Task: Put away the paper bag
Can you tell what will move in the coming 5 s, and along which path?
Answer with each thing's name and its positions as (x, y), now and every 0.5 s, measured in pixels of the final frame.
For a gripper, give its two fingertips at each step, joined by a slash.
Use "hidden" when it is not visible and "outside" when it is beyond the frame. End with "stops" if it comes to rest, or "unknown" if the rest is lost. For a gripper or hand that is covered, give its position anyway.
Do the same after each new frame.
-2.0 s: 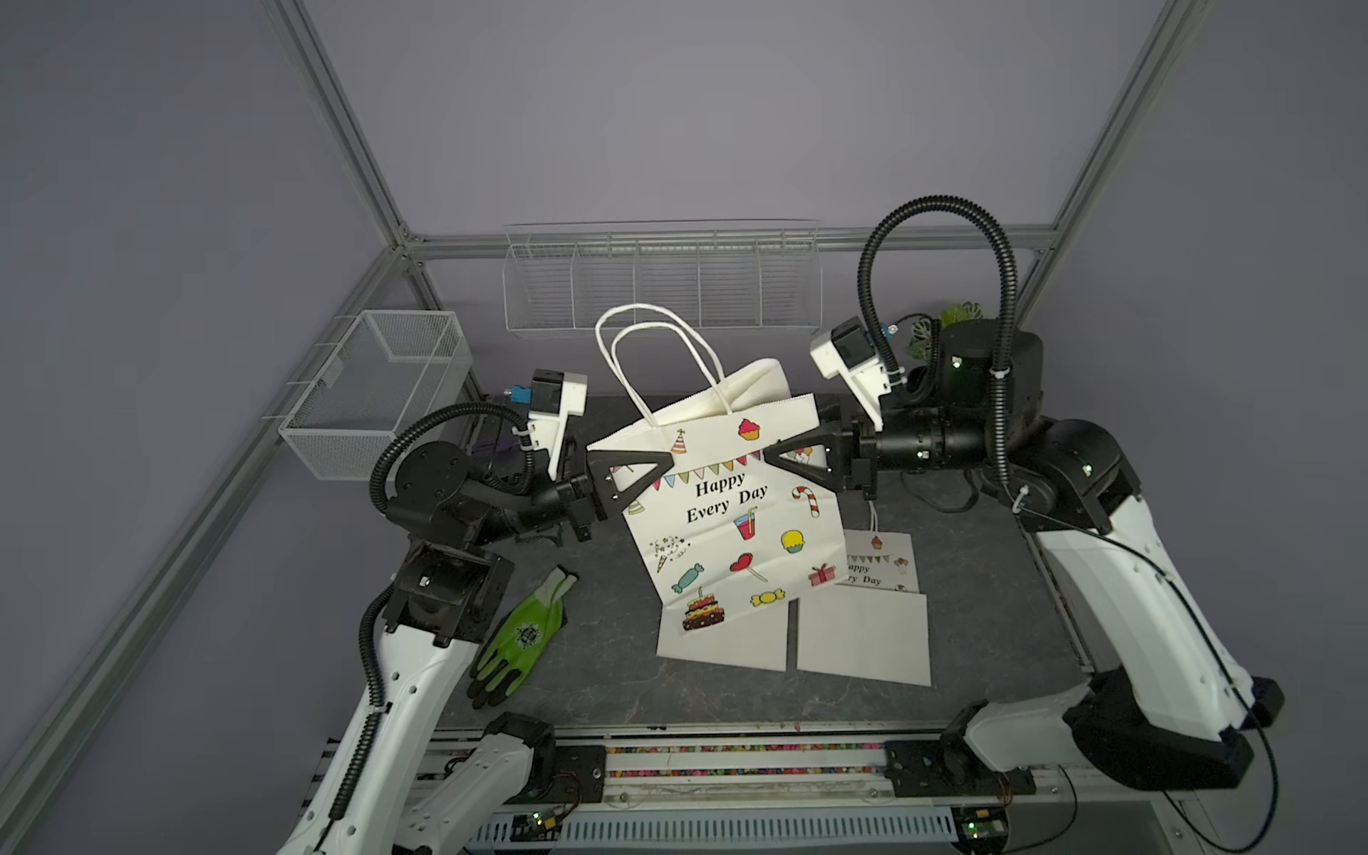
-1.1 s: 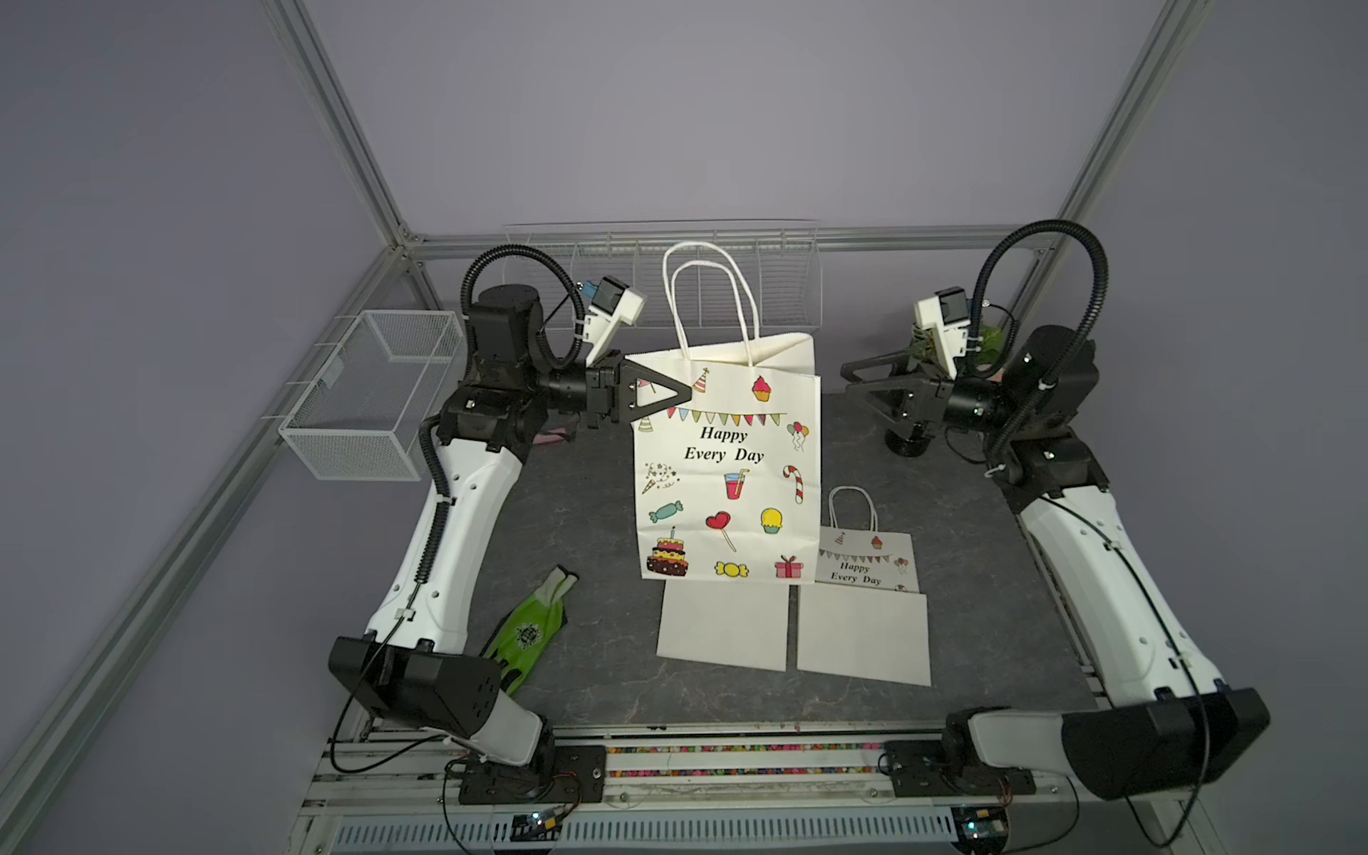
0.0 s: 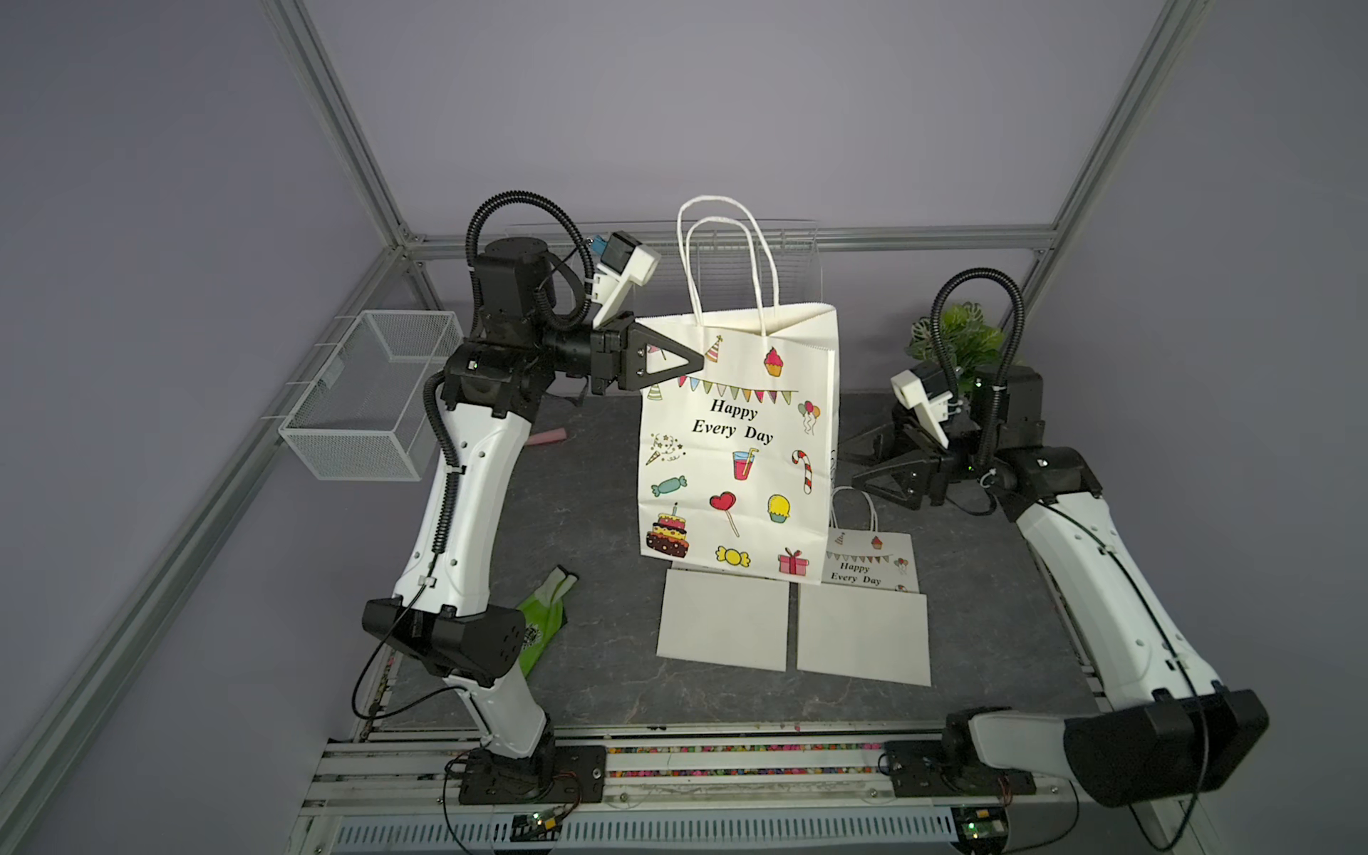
robot's right gripper: (850, 480)/(832, 456) (840, 489)/(828, 473) (838, 504)/(819, 479) (830, 509)/(814, 487) (826, 512)/(807, 487) (836, 516)/(805, 473) (841, 502)/(813, 466) (834, 492)/(814, 468) (811, 487)/(796, 467) (818, 465)/(809, 443) (817, 447)/(814, 437)

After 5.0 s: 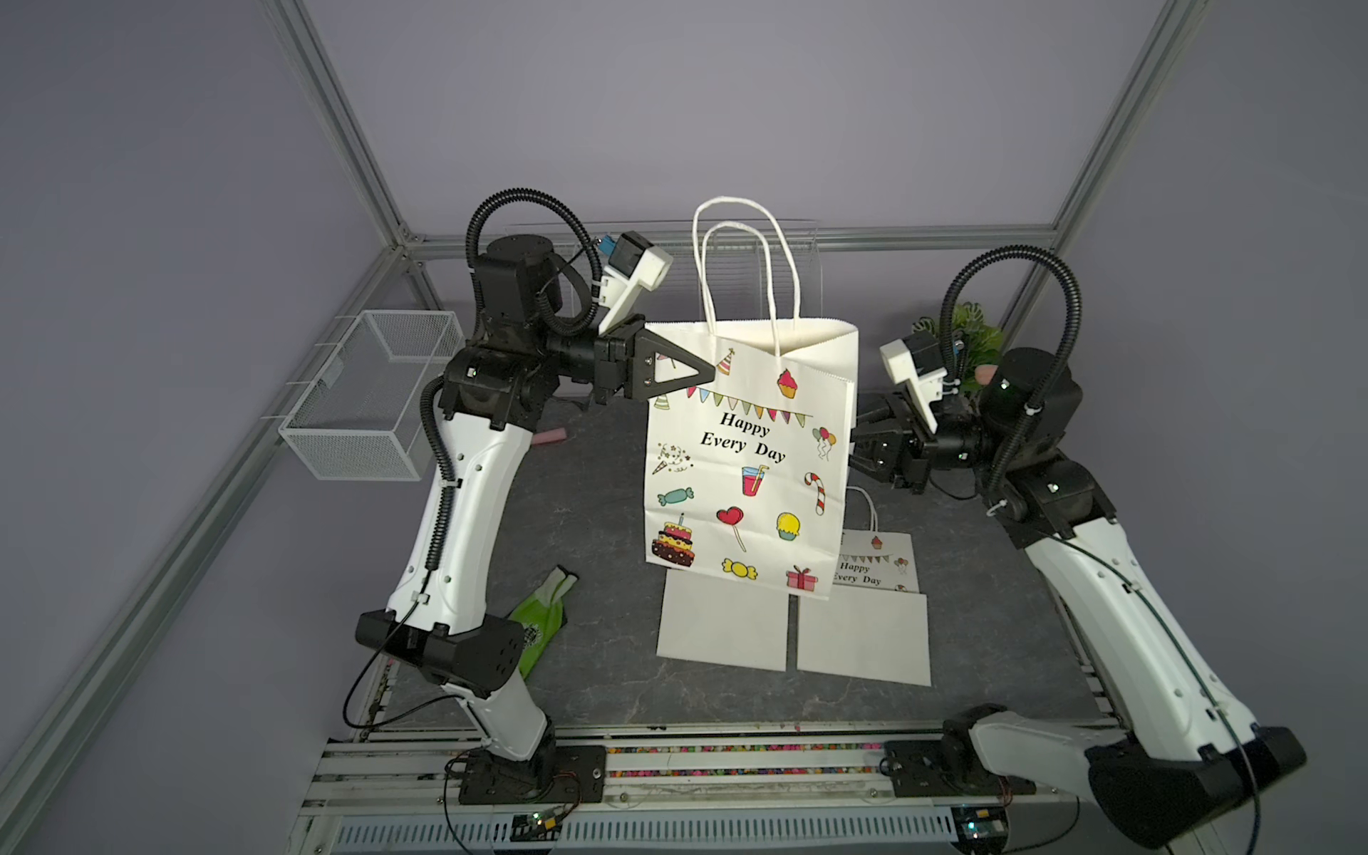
white printed paper gift bag: (750, 445) (750, 463) (748, 475) (747, 476) (743, 472) (742, 462) (740, 451) (740, 448) (737, 460) (736, 476) (737, 490)
robot's left gripper: (714, 375)/(714, 376) (719, 387)/(719, 388) (719, 402)/(719, 402) (716, 402)/(716, 402) (713, 397)/(713, 397) (711, 385)/(710, 385) (708, 381)/(708, 381) (703, 380)/(703, 380) (698, 400)/(698, 401) (697, 411)/(697, 411) (696, 433)/(696, 433)
robot's right gripper: (816, 446)/(814, 438) (817, 431)/(815, 425) (815, 423)/(814, 420) (833, 470)/(813, 424) (820, 472)/(803, 426) (802, 466)/(794, 423) (798, 461)/(796, 420) (775, 436)/(786, 413) (780, 441)/(784, 425) (781, 447)/(786, 416) (827, 443)/(830, 404)

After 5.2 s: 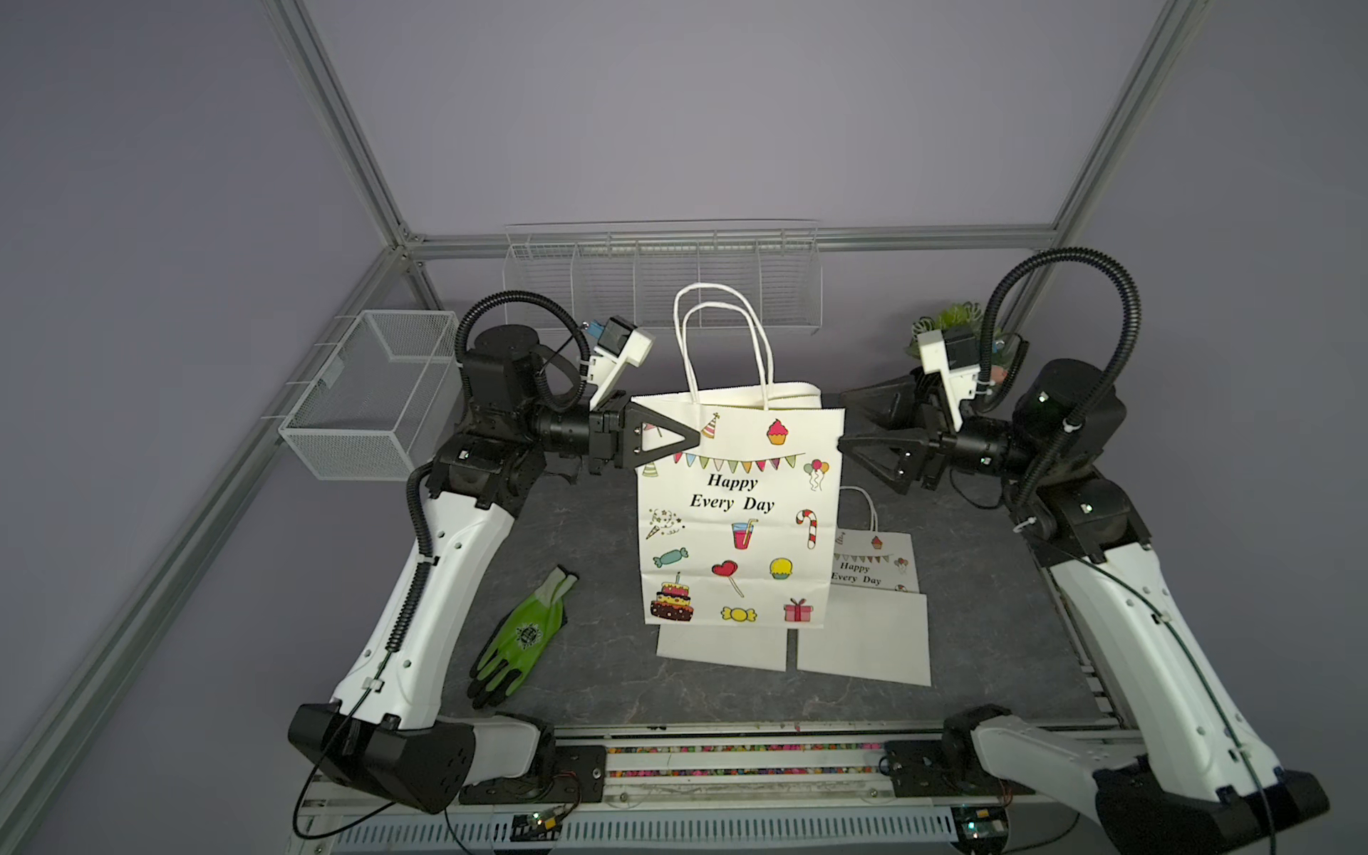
white printed paper gift bag: (737, 496) (739, 506) (743, 505) (748, 503) (754, 493) (771, 482) (773, 471) (767, 466) (762, 464) (773, 479) (774, 472)
robot's right gripper: (836, 441)/(837, 403) (836, 451)/(836, 411) (807, 455)/(810, 434) (815, 426)/(815, 425) (820, 415)/(820, 414) (844, 401)/(844, 400) (847, 395)/(847, 394) (866, 421)/(865, 386) (897, 450)/(889, 404) (845, 458)/(829, 414) (833, 471)/(821, 441)

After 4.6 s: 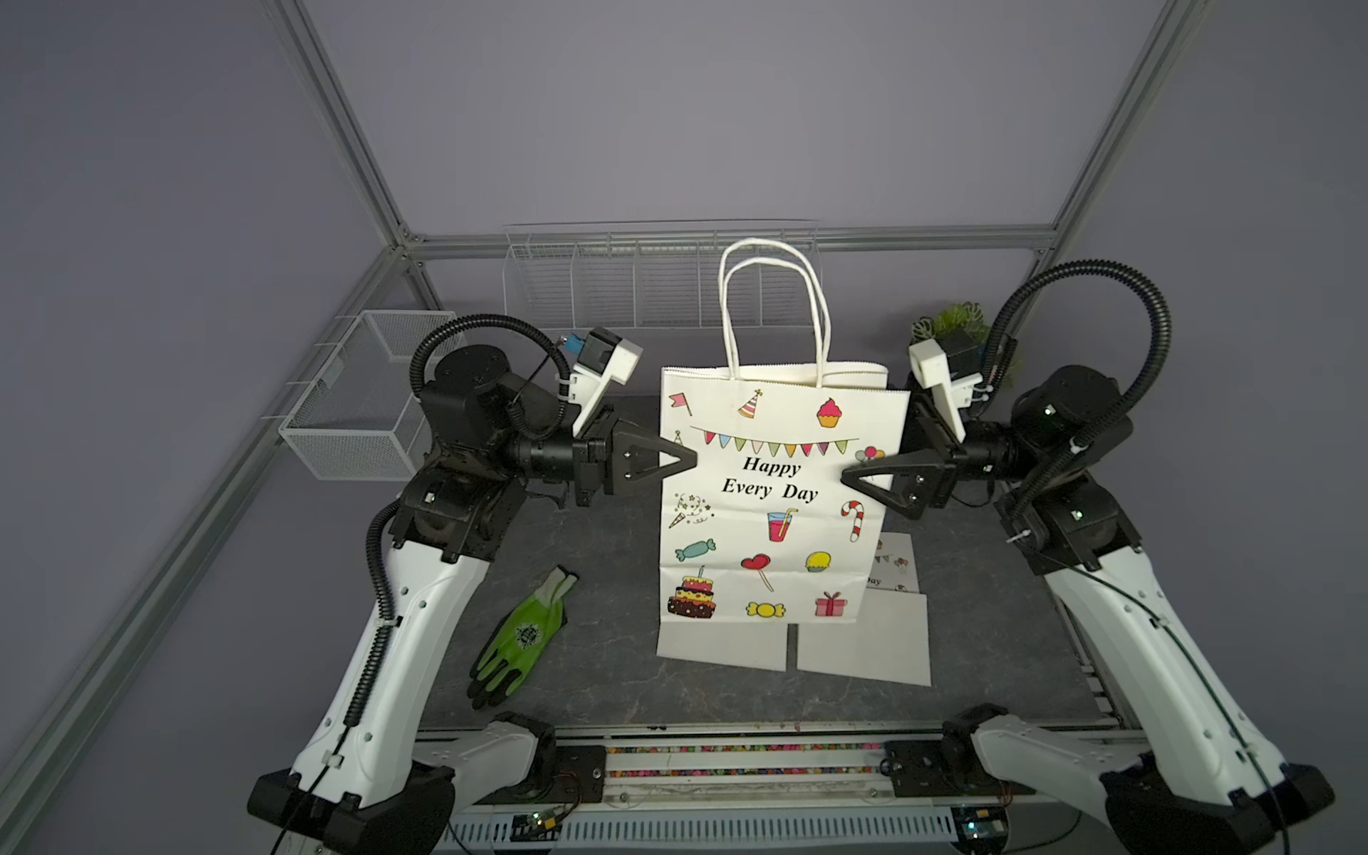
robot's right gripper: (841, 470)/(821, 422) (830, 464)/(823, 445) (826, 451)/(824, 444) (884, 442)/(891, 394) (879, 413)/(897, 384) (872, 455)/(873, 414) (865, 467)/(873, 428) (875, 468)/(892, 427) (835, 475)/(839, 434) (834, 440)/(833, 424) (834, 423)/(834, 422)

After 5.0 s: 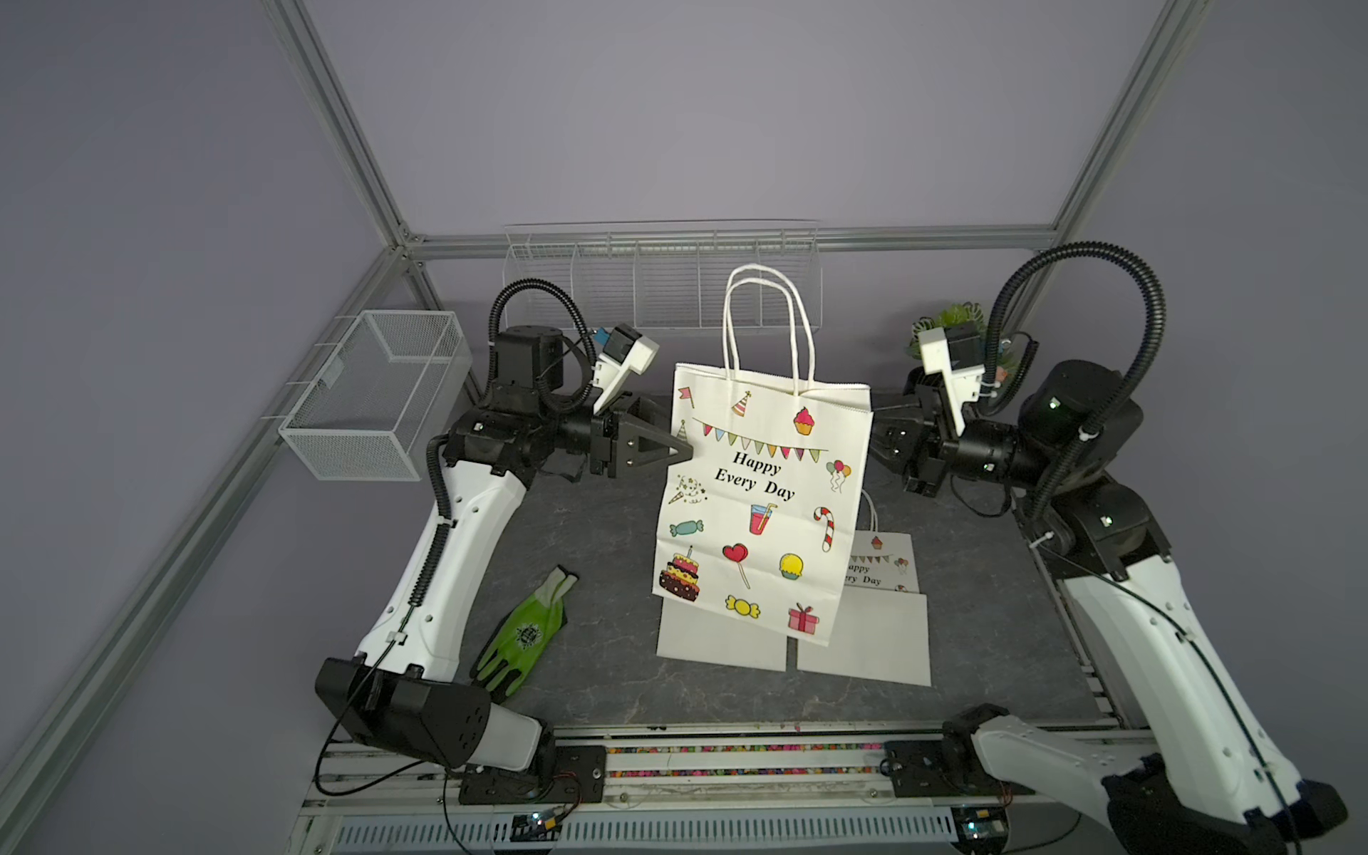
white printed paper gift bag: (761, 489) (763, 498) (765, 507) (765, 502) (769, 496) (765, 504) (761, 512) (759, 491) (757, 464) (753, 450) (748, 439)
robot's left gripper: (700, 435)/(690, 453) (694, 432)/(683, 453) (712, 409)/(698, 436) (704, 438)/(701, 443) (701, 440)/(701, 440) (691, 443)/(691, 444) (691, 445)/(691, 445) (687, 427)/(687, 427) (689, 410)/(689, 410) (684, 377)/(684, 377) (681, 381)/(681, 381)
robot's right gripper: (834, 423)/(834, 422) (846, 423)/(846, 421) (843, 443)/(842, 441) (844, 435)/(843, 434) (849, 446)/(845, 416) (890, 482)/(883, 422) (868, 494)/(851, 434) (880, 519)/(854, 452) (826, 497)/(809, 447) (810, 472)/(808, 443) (796, 450)/(799, 429)

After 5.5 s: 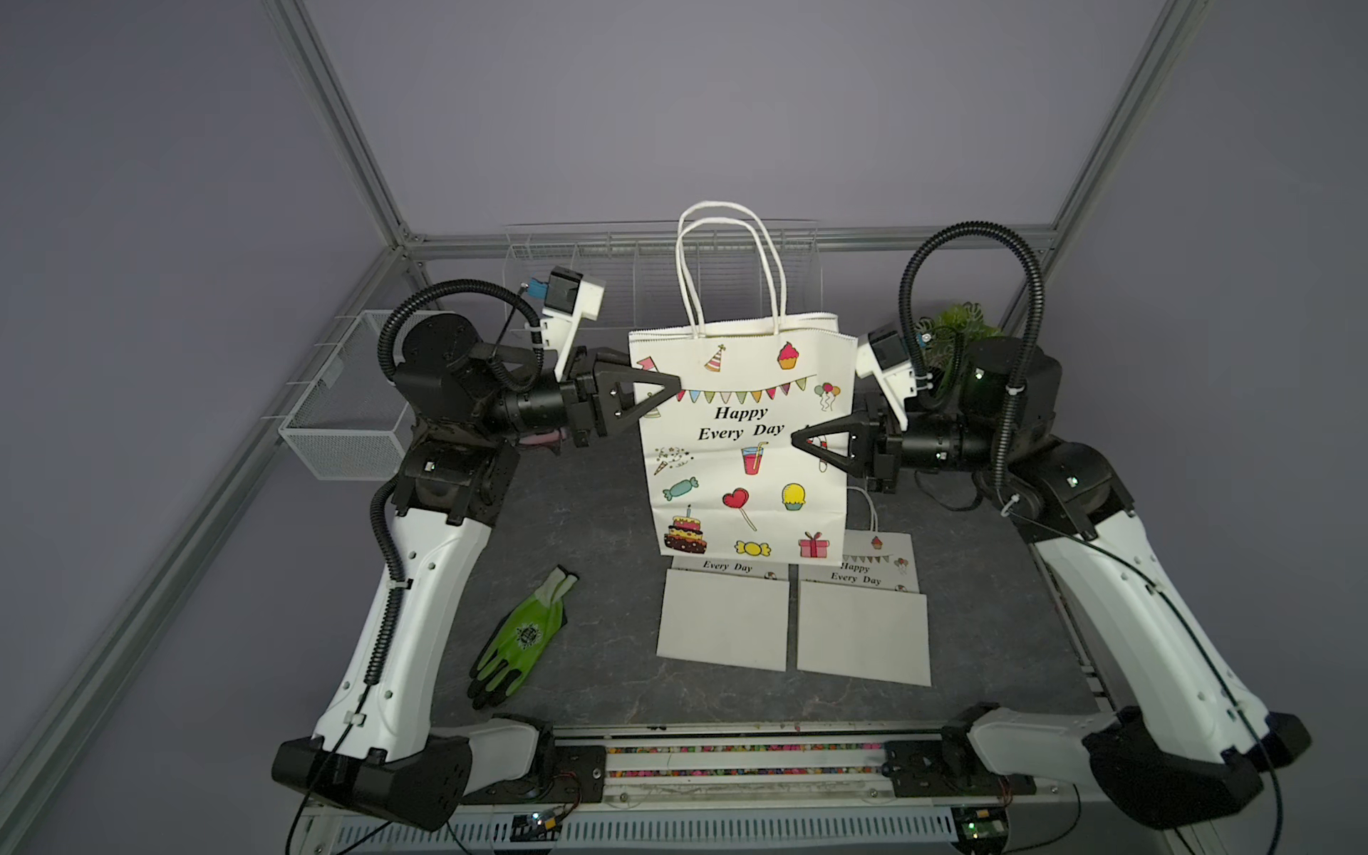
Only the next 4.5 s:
white printed paper gift bag: (744, 432) (773, 401) (782, 374) (758, 360) stops
robot's left gripper: (678, 380)/(679, 386) (598, 396)/(640, 438) (628, 414)/(653, 444) (645, 384)/(654, 410) (682, 407)/(685, 432) (685, 414)/(690, 432) (610, 387)/(639, 439) (651, 393)/(668, 420) (632, 401)/(664, 443) (669, 401)/(684, 420)
robot's right gripper: (793, 440)/(793, 439) (830, 395)/(830, 394) (823, 379)/(823, 378) (803, 360)/(802, 360) stops

